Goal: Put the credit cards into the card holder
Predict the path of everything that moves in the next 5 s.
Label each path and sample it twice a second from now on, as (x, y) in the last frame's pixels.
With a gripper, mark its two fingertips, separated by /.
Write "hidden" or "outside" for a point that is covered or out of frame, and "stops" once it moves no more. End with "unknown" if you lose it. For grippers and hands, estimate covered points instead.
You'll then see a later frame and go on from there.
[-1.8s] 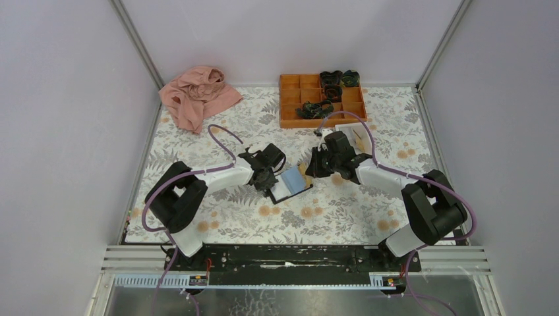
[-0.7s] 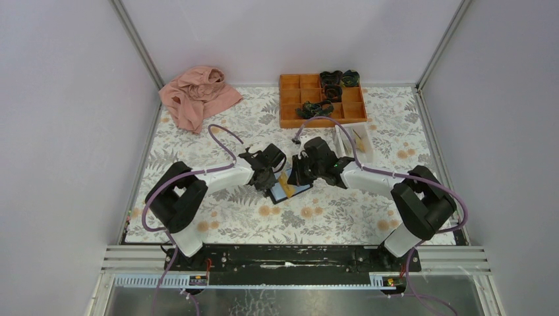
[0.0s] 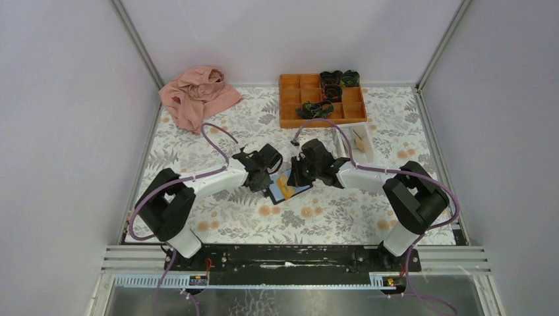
gold credit card: (286, 186) (286, 186) (287, 186) (290, 181) (292, 173) (289, 181) stops
robot's right gripper: (288, 183)/(288, 183) (288, 182)/(288, 182) (289, 182)/(289, 182) (289, 175)/(289, 175) (294, 168)/(294, 168) (293, 177)/(293, 177) stops

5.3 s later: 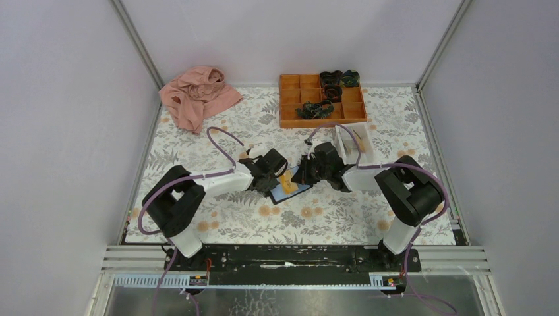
gold credit card: (287, 182) (287, 184) (286, 186) (285, 187) (285, 189) (284, 189) (284, 189) (283, 189) (282, 190) stops
robot's left gripper: (271, 186)/(271, 186) (271, 186)/(271, 186) (271, 186)/(271, 186) (271, 190)/(271, 190) (268, 194)/(268, 194) stops

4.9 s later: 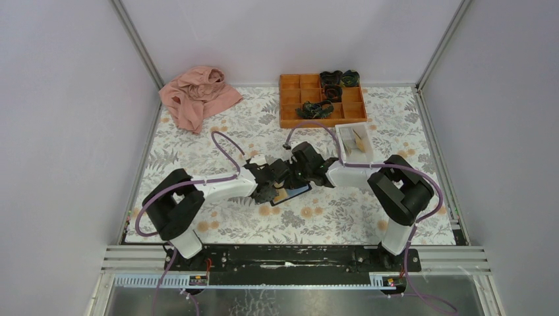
gold credit card with black stripe: (359, 142) (359, 142) hidden (359, 142) hidden hidden hidden hidden hidden (309, 174) (300, 192)
robot's left gripper: (266, 198)/(266, 198) (261, 193)/(265, 192) (257, 191)/(269, 187) (260, 190)/(273, 187) (261, 190)/(273, 187) (261, 190)/(273, 186) (261, 190)/(273, 186) (261, 190)/(273, 187) (262, 184)/(278, 178) (267, 173)/(285, 170) (276, 170)/(291, 171)
robot's right gripper: (284, 186)/(285, 186) (283, 172)/(291, 169) (323, 133)/(335, 132) (349, 133)/(362, 133) (352, 142)/(364, 142) (359, 144)/(363, 144) (361, 144)/(362, 144) (366, 142)/(366, 142) (367, 131)/(367, 131) (329, 159)/(329, 159) (307, 193)/(307, 193)

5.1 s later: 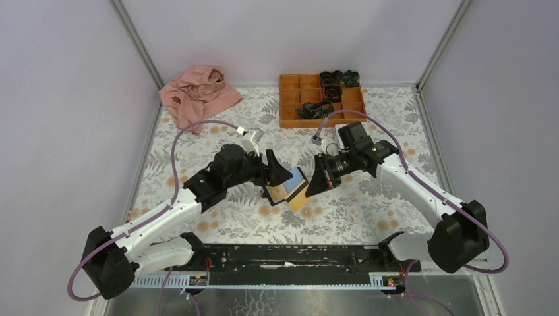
gold credit card with black stripe: (298, 197) (295, 198) (293, 200) (292, 200) (286, 198) (275, 188) (281, 190) stops
robot's left gripper: (279, 173)/(292, 175) (285, 184)/(293, 187) (287, 191)/(294, 193) (291, 194)/(292, 194) (285, 191)/(285, 191) (268, 183)/(268, 183) (277, 186)/(277, 186) (278, 187)/(278, 187) (281, 186)/(281, 186) (281, 187)/(281, 187) (276, 187)/(276, 187)
robot's right gripper: (306, 195)/(306, 195) (303, 195)/(303, 195) (300, 197)/(300, 197) (299, 198)/(299, 198) (298, 198)/(300, 198) (298, 180)/(302, 179) (313, 175)/(313, 175) (310, 179)/(310, 179) stops

